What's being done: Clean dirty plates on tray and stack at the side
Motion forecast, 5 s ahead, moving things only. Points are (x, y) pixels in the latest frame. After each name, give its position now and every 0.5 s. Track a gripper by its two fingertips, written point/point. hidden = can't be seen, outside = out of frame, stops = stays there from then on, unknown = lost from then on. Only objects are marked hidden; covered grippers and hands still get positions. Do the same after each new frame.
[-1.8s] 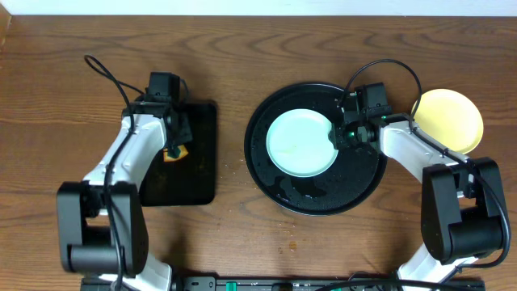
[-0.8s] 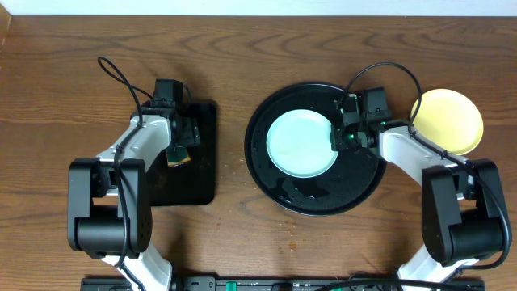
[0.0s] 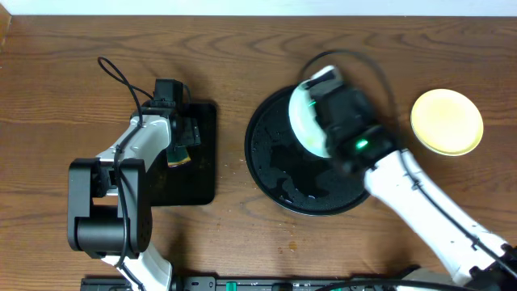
pale green plate: (317, 119) (302, 113) (314, 107) (353, 101) (460, 98) (455, 109) (450, 120) stops
robot's right gripper: (344, 97)/(344, 97) (321, 96)/(321, 96) (325, 99)/(325, 99) (399, 88)/(399, 88) (511, 114)/(511, 114) (488, 116)/(505, 127) (407, 104)/(429, 110) (337, 113)/(369, 107) (335, 113)/(366, 107) (347, 98)/(384, 86) (400, 132)/(465, 107)

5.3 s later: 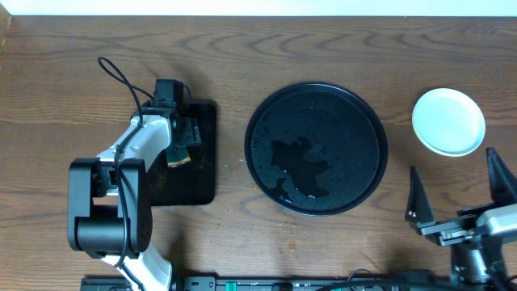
robot's left gripper: (156, 140)/(188, 137) (156, 140)/(188, 137) (156, 140)/(188, 137) (156, 140)/(188, 137) (156, 140)/(188, 137) (154, 136)/(186, 132) (113, 98)/(156, 89) (90, 152)/(138, 140) (108, 157)/(150, 147) (131, 164)/(167, 156) (146, 166)/(184, 165)
robot's right gripper: (414, 165)/(484, 150) (399, 158)/(455, 152) (381, 162)/(425, 161) (378, 165)/(422, 165) stops

